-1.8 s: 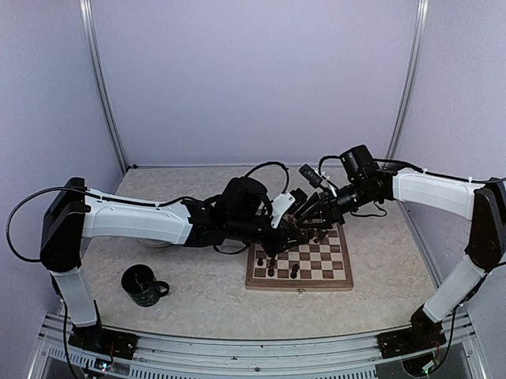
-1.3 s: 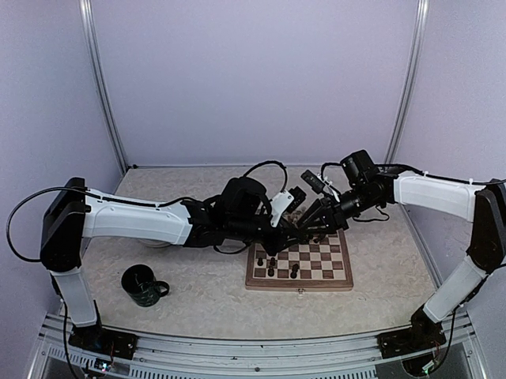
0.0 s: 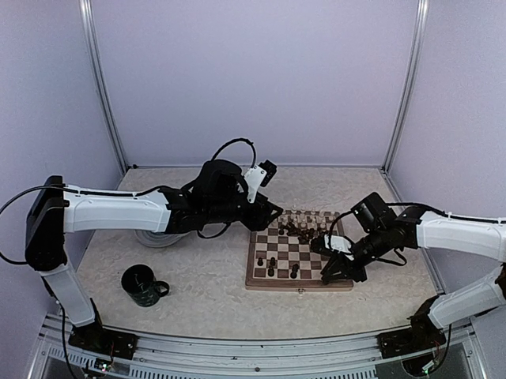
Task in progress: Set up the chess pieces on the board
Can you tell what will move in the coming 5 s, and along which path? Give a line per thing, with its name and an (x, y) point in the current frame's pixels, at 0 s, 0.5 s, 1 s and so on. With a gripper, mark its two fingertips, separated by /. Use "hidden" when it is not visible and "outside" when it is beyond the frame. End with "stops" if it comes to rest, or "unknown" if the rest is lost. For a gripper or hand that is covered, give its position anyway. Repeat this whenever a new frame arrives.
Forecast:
dark chess pawn: (319, 229) (319, 229) (319, 229) (319, 229) (319, 229) (319, 229) (319, 230) (317, 233) (315, 237) stops
robot's left gripper: (267, 201)/(281, 212) (267, 203)/(282, 213) (269, 211)/(283, 222) (272, 214)/(286, 225) (273, 213)/(287, 225) (277, 220)/(291, 233) (279, 224)/(292, 237) (279, 226)/(293, 238) (281, 227)/(294, 240) (282, 225)/(295, 235) (291, 219)/(303, 219)
robot's right gripper: (323, 278)/(323, 275) (319, 275)/(319, 272) (317, 274)/(317, 271) (314, 274)/(315, 266) (321, 225)/(324, 216) (324, 232)/(328, 227) (321, 235)/(326, 228) (320, 241)/(325, 233) (321, 244)/(324, 239) (324, 248)/(325, 247) (320, 236)/(321, 235)

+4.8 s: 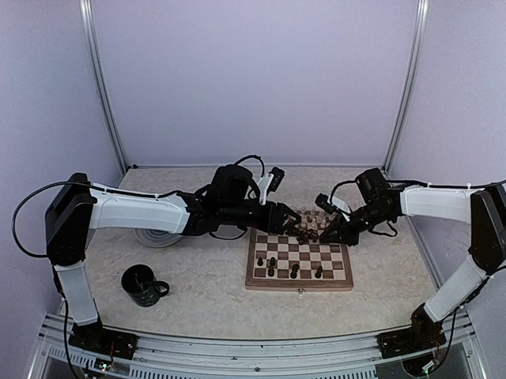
dark chess rook: (315, 236) (312, 233) (312, 233) (310, 234) (297, 232) hidden hidden hidden hidden hidden (260, 271)
dark chess pawn: (314, 239) (313, 239) (313, 239) (313, 239) (313, 242) (313, 242) (313, 242) (313, 242) (312, 238) (310, 227) (308, 217)
dark chess pawn: (310, 232) (310, 232) (310, 232) (310, 232) (310, 232) (310, 232) (310, 232) (310, 232) (309, 231) (308, 228) (307, 222)
robot's left gripper: (288, 217)/(300, 220) (295, 225)/(302, 222) (299, 231)/(304, 229) (301, 231)/(303, 230) (282, 235)/(285, 236) (254, 272)/(257, 274) (254, 271)/(257, 273) (258, 268)/(261, 270) (257, 267)/(264, 272) (259, 250)/(272, 259) (281, 216)/(293, 226)
robot's right gripper: (321, 240)/(322, 238) (319, 237)/(319, 236) (319, 238)/(319, 236) (318, 240)/(319, 238) (319, 243)/(319, 241) (319, 243)/(319, 242) (319, 243)/(320, 242) (319, 244)/(320, 242) (319, 245)/(319, 243) (318, 244)/(318, 243) (314, 211)/(314, 210)

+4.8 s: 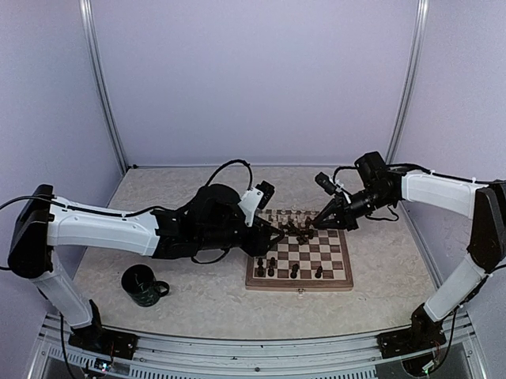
dark chess pawn: (308, 222) (308, 211) (308, 203) (308, 203) (317, 200) (323, 198) hidden hidden hidden (336, 252) (336, 252)
dark chess pawn: (308, 227) (306, 217) (305, 209) (306, 209) (294, 211) (280, 212) (268, 211) (268, 213) (267, 218) (268, 217) (278, 209)
robot's left gripper: (270, 227)/(284, 235) (288, 205)/(298, 215) (303, 206)/(311, 215) (306, 209)/(307, 211) (298, 214)/(299, 215) (274, 206)/(275, 207) (267, 214)/(268, 215) (267, 216)/(269, 216) (266, 220)/(268, 220) (267, 221)/(269, 221) (278, 210)/(280, 210)
robot's right gripper: (315, 225)/(315, 224) (315, 207)/(314, 206) (315, 206)/(315, 205) (315, 206)/(314, 205) (316, 208)/(316, 207) (334, 211)/(334, 208) (354, 241)/(353, 239) (350, 246)/(349, 244) (343, 254)/(340, 249) (334, 250)/(330, 239) (334, 248)/(336, 238)

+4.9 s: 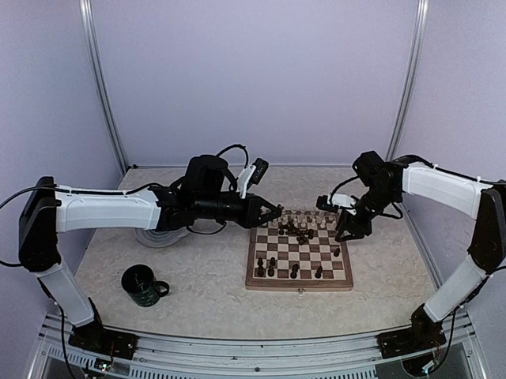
dark chess pawn: (336, 252) (336, 252) (336, 252) (336, 252) (319, 251) (294, 254) (285, 260) (284, 265) stops
dark chess pawn: (279, 209) (273, 210) (267, 210) (267, 210) (266, 210) (263, 209) (260, 205) (257, 201) (258, 205) (265, 215) (293, 257)
robot's left gripper: (278, 212)/(280, 213) (265, 212)/(266, 213) (265, 213)/(266, 214) (265, 213)/(267, 214) (263, 213)/(265, 214) (261, 212)/(263, 213) (256, 205)/(257, 206) (255, 204)/(257, 205) (254, 206)/(256, 207) (262, 216)/(264, 216) (289, 262)/(290, 262)
robot's right gripper: (337, 240)/(337, 230) (330, 249)/(332, 239) (333, 250)/(335, 242) (335, 252)/(336, 249) (317, 253)/(318, 251) (290, 252)/(290, 250) (284, 262)/(284, 259) (282, 264)/(282, 261) (282, 267)/(282, 259) (305, 237)/(304, 226) (301, 254)/(296, 238)

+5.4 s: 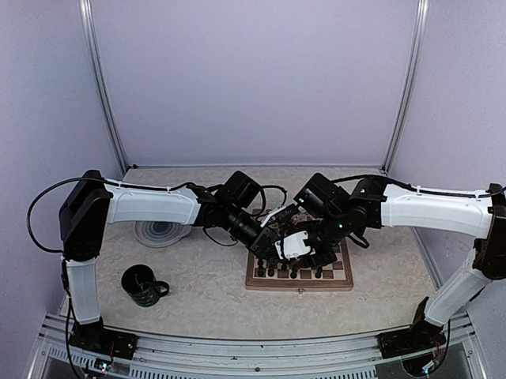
robot's left gripper: (289, 261)/(290, 261) (285, 252)/(288, 252) (271, 218)/(278, 222) (297, 194)/(304, 200) (306, 207)/(312, 212) (310, 213)/(312, 215) (302, 222)/(304, 223) (307, 233)/(308, 235) (305, 259)/(306, 261) (301, 262)/(303, 264) (305, 258)/(306, 260)
robot's right gripper: (297, 268)/(291, 253) (292, 257)/(291, 252) (309, 226)/(309, 222) (307, 227)/(306, 224) (307, 226)/(306, 223) (307, 226)/(306, 222) (327, 222)/(327, 212) (341, 208)/(344, 197) stops

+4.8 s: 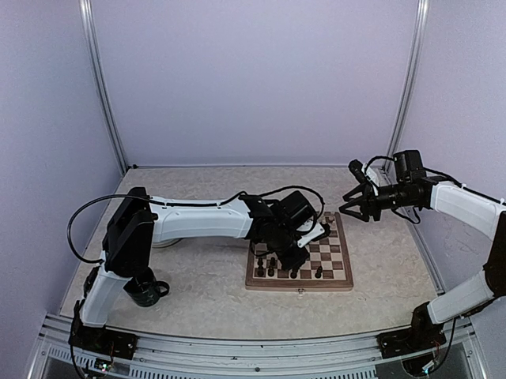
robot's left gripper: (301, 261)/(302, 263) (306, 259)/(308, 262) (305, 261)/(308, 265) (304, 259)/(307, 265) (296, 243)/(302, 251) (275, 247)/(281, 257) (280, 256)/(286, 266) (280, 255)/(286, 266) (282, 253)/(287, 263) (274, 239)/(280, 250) (259, 209)/(268, 217)
robot's right gripper: (341, 209)/(344, 199) (341, 211)/(344, 200) (340, 211)/(344, 201) (340, 211)/(344, 201) (340, 212)/(344, 201) (339, 216)/(342, 205) (339, 216)/(342, 206) (339, 217)/(342, 206) (339, 217)/(342, 206) (332, 223)/(334, 215) (313, 232)/(316, 224)

